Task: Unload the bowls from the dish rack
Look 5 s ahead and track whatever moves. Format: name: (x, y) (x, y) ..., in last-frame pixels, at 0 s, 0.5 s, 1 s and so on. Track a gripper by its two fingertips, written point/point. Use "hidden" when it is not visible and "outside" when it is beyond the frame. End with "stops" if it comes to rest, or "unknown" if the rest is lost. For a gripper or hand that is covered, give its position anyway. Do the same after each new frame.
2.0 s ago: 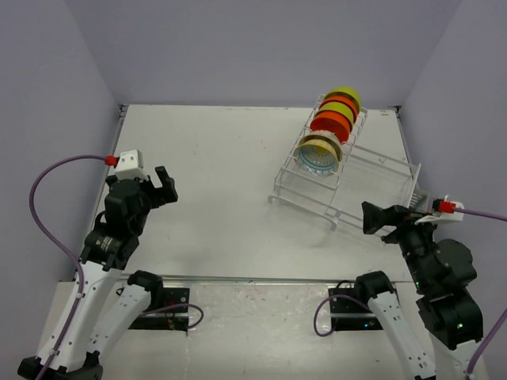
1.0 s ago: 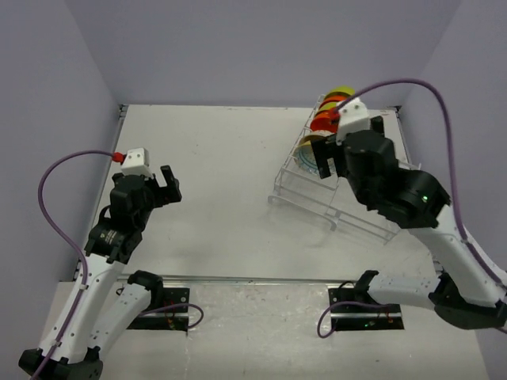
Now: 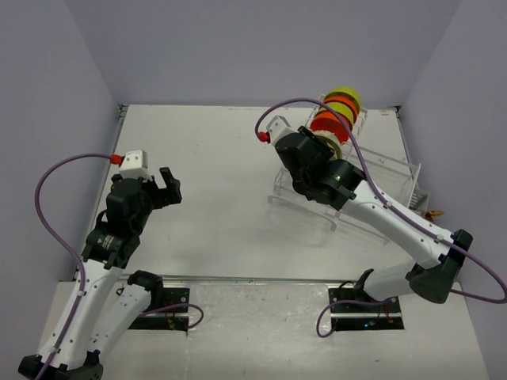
blue-patterned bowl with yellow centre: hidden hidden hidden hidden (277, 163) (265, 172) (268, 174) (263, 174) (237, 163) (194, 154) (197, 154)
robot's left gripper: (148, 185)/(178, 181) (149, 185)/(179, 181) (152, 185)/(182, 182) (158, 181)/(187, 180) (224, 153)/(250, 165) (238, 166)/(259, 173) (219, 163)/(250, 171) (238, 164)/(249, 167) (211, 152)/(212, 152) (184, 168)/(184, 168) (179, 167)/(196, 154)
robot's right gripper: (314, 149)/(322, 141) (327, 147)/(327, 147) (328, 144)/(329, 144) (327, 142)/(327, 142) (295, 156)/(295, 156) (276, 171)/(276, 171) (289, 167)/(289, 167) (283, 171)/(283, 171) (274, 177)/(303, 167) (310, 185)/(340, 176) (313, 174)/(346, 166)

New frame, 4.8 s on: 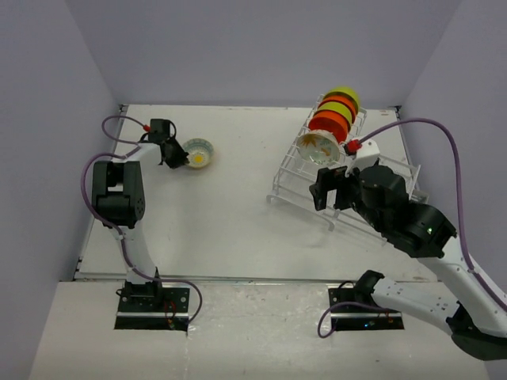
orange-flower patterned bowl: (318, 148) (318, 148) (318, 147) hidden hidden (270, 150) (218, 124) (194, 123) (195, 137) (196, 145) (196, 150)
robot's left gripper: (187, 162)/(188, 161) (169, 168)/(189, 152) (146, 173)/(172, 163) (147, 176)/(174, 168) (216, 141)/(241, 150) (243, 140)/(260, 144) (212, 128)/(213, 127) (181, 143)/(181, 143) (184, 147)/(184, 147) (183, 152)/(186, 150) (171, 145)/(192, 133)
robot's right gripper: (311, 186)/(342, 178) (317, 150)/(345, 141) (328, 137)/(333, 135) (337, 135)/(337, 135) (335, 120)/(336, 120) (289, 149)/(290, 149) (281, 159)/(310, 152) (315, 172)/(345, 165) (309, 185)/(337, 176) (304, 185)/(332, 176) (304, 174)/(333, 165)

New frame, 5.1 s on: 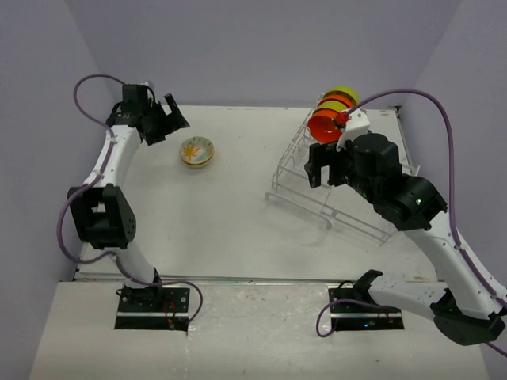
orange bowl: (328, 127) hidden (328, 127) hidden (321, 131) (289, 141) (270, 151) (242, 165) (238, 182) (234, 183) (234, 183)
robot's left gripper: (166, 137)/(188, 125) (137, 157)/(166, 151) (148, 182)/(175, 177) (150, 180)/(177, 175) (154, 163)/(181, 160) (236, 143)/(262, 155) (253, 146)/(254, 146) (227, 165)/(228, 165) (225, 184)/(225, 184) (199, 187)/(221, 185) (182, 170)/(211, 167)
robot's right gripper: (307, 165)/(338, 156) (329, 128)/(345, 120) (332, 117)/(338, 114) (342, 119)/(343, 118) (342, 121)/(343, 120) (309, 132)/(309, 132) (288, 150)/(288, 150) (294, 150)/(324, 143) (311, 150)/(343, 143) (326, 124)/(350, 115) (340, 113)/(345, 110)

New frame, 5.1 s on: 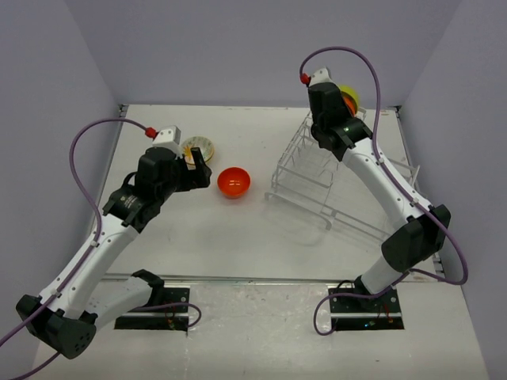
lime green bowl: hidden (329, 115) (302, 129) (262, 151) (220, 172) (182, 192) (189, 195) stops
robot's left gripper: (181, 173)/(210, 171) (180, 173)/(209, 172) (231, 148)/(258, 157) (258, 138)/(260, 139) (202, 151)/(202, 150) (169, 199)/(170, 199) (167, 202)/(184, 193) (132, 168)/(162, 160) (139, 187)/(169, 181) (143, 186)/(172, 181) (149, 185)/(177, 181)
robot's right gripper: (345, 113)/(347, 112) (347, 112)/(348, 111) (331, 119)/(332, 118) (290, 146)/(290, 146) (286, 152)/(314, 146) (309, 149)/(341, 144) (321, 137)/(355, 130) (334, 107)/(350, 99) (339, 101)/(345, 98) (348, 99)/(349, 98) (355, 95)/(355, 95)

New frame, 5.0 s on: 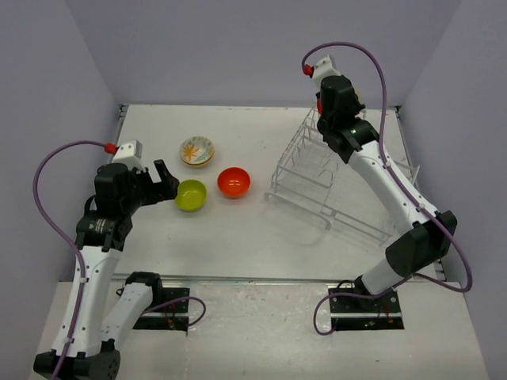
orange bowl: (335, 103) (307, 122) (280, 146) (243, 146) (232, 176) (234, 179) stops
lime green bowl: (341, 103) hidden (341, 103) (341, 103) (341, 103) (341, 103) (341, 103) (340, 103) (340, 99) (345, 90) (278, 126)
robot's left gripper: (149, 185)/(177, 181) (229, 145)/(255, 154) (262, 137)/(263, 138) (215, 144)/(216, 144) (219, 178)/(220, 178) (213, 176)/(233, 173) (173, 155)/(203, 157) (175, 184)/(205, 187) (179, 183)/(208, 187) (188, 174)/(216, 177) (235, 112)/(263, 118)
robot's right gripper: (355, 95)/(355, 95) (328, 118)/(328, 118) (298, 144)/(298, 144) (300, 152)/(332, 148) (312, 158)/(344, 154) (308, 157)/(339, 152) (332, 105)/(361, 95) (340, 97)/(351, 89) (354, 92)/(354, 92) (366, 80)/(366, 80) (295, 123)/(295, 123)

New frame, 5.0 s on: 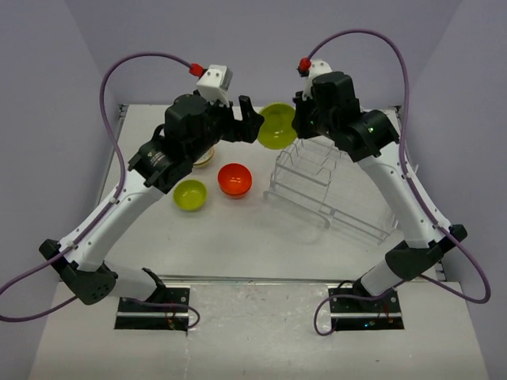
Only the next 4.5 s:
lime green bowl: (277, 126) (271, 144) (270, 146) (269, 145) (227, 155) (193, 187) (191, 188) (193, 192) stops
robot's left gripper: (235, 112)/(263, 118) (240, 121)/(259, 124) (238, 122)/(259, 126) (251, 143)/(256, 144) (216, 152)/(216, 152) (178, 194)/(178, 194) (178, 192)/(179, 192) (160, 186)/(185, 177) (92, 182)/(126, 168) (90, 208)/(123, 194)
robot's right gripper: (295, 123)/(295, 123) (291, 144)/(291, 144) (291, 145)/(291, 144) (286, 143)/(286, 143) (280, 150)/(307, 146) (300, 161)/(332, 157) (308, 167)/(340, 162) (310, 168)/(342, 163) (379, 188)/(412, 191) (372, 201)/(406, 205)

